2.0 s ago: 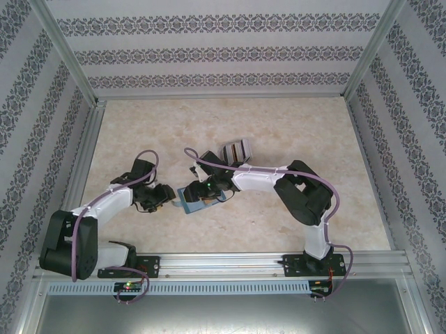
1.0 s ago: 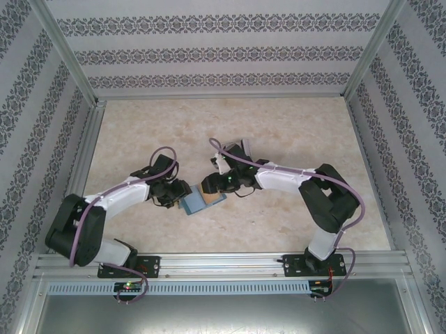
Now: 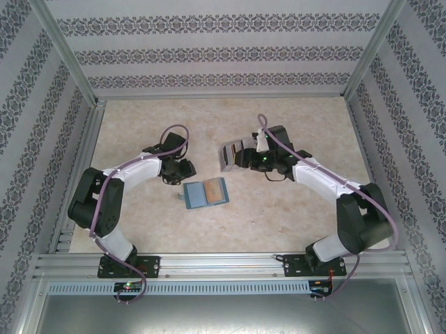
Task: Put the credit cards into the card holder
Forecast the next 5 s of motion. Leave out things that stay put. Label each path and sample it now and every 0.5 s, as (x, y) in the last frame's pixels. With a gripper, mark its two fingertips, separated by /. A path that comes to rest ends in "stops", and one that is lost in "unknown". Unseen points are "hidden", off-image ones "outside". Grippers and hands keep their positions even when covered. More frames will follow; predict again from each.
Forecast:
robot's left gripper: (182, 179)/(192, 175) (182, 159)/(193, 155) (199, 158)/(210, 153) (207, 161)/(218, 156) (210, 161)/(220, 156) (210, 161)/(220, 156) (211, 161)/(221, 156) (211, 161)/(221, 156) stops
robot's right gripper: (235, 161)/(244, 163) (245, 148)/(255, 152) (236, 145)/(246, 148) (233, 145)/(244, 147) (232, 146)/(242, 148) (233, 146)/(243, 148) (234, 147)/(244, 149) (238, 147)/(244, 148) (243, 144)/(244, 145) (245, 144)/(245, 144) (249, 144)/(249, 144)

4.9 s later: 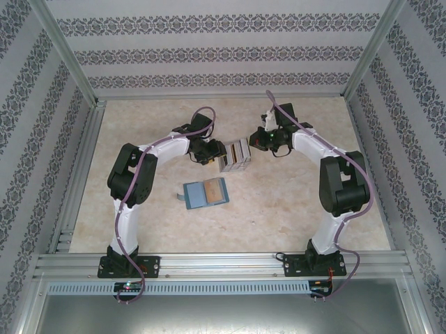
orange card with black stripe: (249, 145) (249, 138) (245, 138) (241, 138) (239, 142) (226, 161) (207, 184) (201, 193) stops
robot's left gripper: (214, 160)/(224, 155) (214, 160)/(225, 156) (224, 145)/(233, 139) (235, 140)/(240, 135) (238, 137)/(238, 136) (224, 159)/(224, 158) (199, 186)/(200, 186) (198, 192)/(198, 192) (199, 191)/(199, 191) stops
robot's right gripper: (249, 144)/(249, 144) (254, 134)/(254, 134) (253, 138)/(253, 138) (247, 135)/(247, 135) (249, 136)/(249, 137) (252, 146)/(256, 148) (237, 179)/(242, 180) (227, 189)/(232, 190) (226, 192)/(231, 193) stops

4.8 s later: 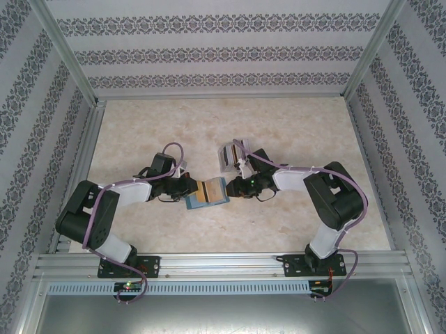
orange card with black stripe: (202, 192) (204, 192) (205, 192) (206, 192) (206, 193) (207, 193) (208, 193) (209, 193) (209, 193) (209, 193) (213, 192)
robot's left gripper: (199, 189)/(199, 189) (201, 189)/(201, 189) (202, 189)/(203, 189) (204, 190)/(204, 190) (198, 192)/(205, 189) (195, 193)/(201, 190) (199, 195)/(201, 194) (204, 193)/(206, 193) (204, 194)/(209, 192) (200, 192)/(204, 191) (203, 196)/(207, 195)

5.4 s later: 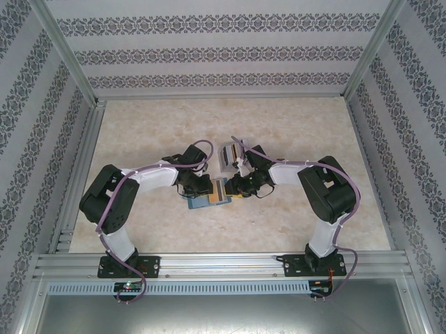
orange card with black stripe: (216, 192) (216, 192) (215, 191) (211, 191) (203, 190) (200, 187) stops
robot's left gripper: (208, 194)/(211, 194) (207, 190)/(213, 189) (203, 175)/(209, 174) (195, 188)/(199, 187) (190, 205)/(193, 204) (197, 210)/(202, 208) (193, 198)/(201, 197) (186, 196)/(195, 193) stops
robot's right gripper: (224, 195)/(229, 196) (224, 194)/(229, 196) (227, 197)/(233, 198) (220, 212)/(226, 211) (212, 190)/(218, 189) (202, 180)/(208, 180) (237, 145)/(245, 145) (249, 148)/(257, 151) (242, 147)/(250, 149) (237, 148)/(245, 150) (237, 147)/(246, 149)

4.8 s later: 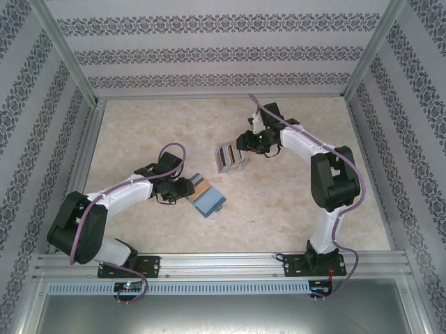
blue card holder wallet: (206, 195) (206, 195) (206, 195) (205, 194) (205, 193) (205, 193) (204, 193) (202, 194) (202, 196) (205, 202) (206, 211)
orange card with black stripe: (200, 187) (200, 187) (200, 187) (200, 187) (200, 186) (200, 186) (200, 186) (198, 187) (197, 190) (197, 203) (198, 213)
orange card with black stripe: hidden hidden (248, 145) (244, 160) (241, 175) (237, 190) (226, 212) (219, 221) (219, 209) (225, 192) (229, 186)
robot's left gripper: (182, 195)/(191, 192) (183, 197)/(192, 193) (179, 197)/(188, 194) (183, 192)/(189, 189) (181, 183)/(187, 181) (177, 192)/(184, 188) (196, 158)/(203, 155) (208, 165)/(214, 163) (194, 177)/(201, 175) (183, 196)/(189, 193) (182, 207)/(188, 204)
robot's right gripper: (237, 148)/(245, 150) (241, 147)/(246, 148) (247, 145)/(248, 145) (254, 141)/(255, 142) (258, 147)/(259, 147) (238, 187)/(238, 187) (229, 215)/(229, 215) (216, 219)/(217, 219) (224, 202)/(225, 202) (227, 188)/(228, 188) (229, 177)/(230, 177)

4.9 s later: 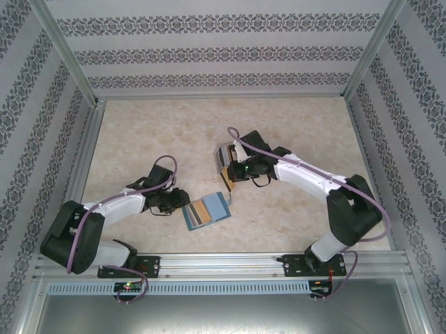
blue card holder wallet: (206, 211) (204, 212) (201, 211) (200, 207) (200, 201) (206, 198) (220, 195) (224, 193) (224, 193) (226, 194) (222, 196)
orange card with black stripe: (199, 213) (196, 213) (194, 213) (196, 210) (200, 206) (209, 203) (224, 198) (230, 196) stops
orange card with black stripe: (228, 179) (234, 215) (232, 222) (221, 201) (209, 178) (217, 163) (235, 186) (236, 196) (231, 193) (232, 191) (231, 196)
robot's left gripper: (183, 206)/(189, 203) (181, 204)/(187, 201) (178, 204)/(185, 201) (176, 210)/(182, 207) (178, 211)/(185, 207) (188, 210)/(192, 208) (218, 209)/(221, 207) (205, 186)/(215, 182) (196, 180)/(207, 177) (204, 185)/(204, 184) (194, 200)/(195, 200)
robot's right gripper: (229, 176)/(229, 176) (239, 222)/(239, 221) (232, 221)/(233, 220) (224, 196)/(224, 196) (204, 175)/(205, 175) (217, 159)/(217, 159) (243, 180)/(244, 180) (238, 193)/(238, 193) (233, 190)/(233, 190) (235, 187)/(235, 187) (233, 193)/(234, 193)

